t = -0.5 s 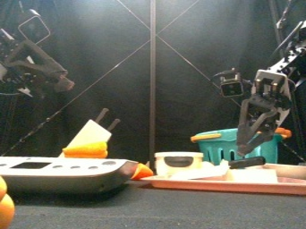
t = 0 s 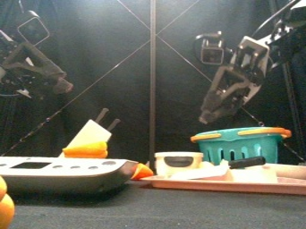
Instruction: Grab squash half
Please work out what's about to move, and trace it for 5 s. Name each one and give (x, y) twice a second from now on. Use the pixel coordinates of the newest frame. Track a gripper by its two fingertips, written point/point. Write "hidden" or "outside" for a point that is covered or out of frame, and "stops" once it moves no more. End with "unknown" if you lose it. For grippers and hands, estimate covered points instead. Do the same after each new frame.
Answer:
left gripper: (66, 75)/(72, 88) (63, 84)/(69, 95) (61, 92)/(66, 103) (61, 96)/(66, 107) (60, 97)/(66, 107) (60, 97)/(66, 107) (60, 97)/(66, 107) (60, 97)/(65, 108) stops
right gripper: (202, 120)/(205, 122) (160, 74)/(165, 94) (119, 28)/(125, 65) (111, 43)/(120, 78) (119, 83)/(128, 107) (132, 84)/(139, 109) (150, 92)/(157, 115) (166, 113)/(172, 123) (135, 109)/(143, 119) (60, 95)/(73, 123) (0, 136)/(10, 151)

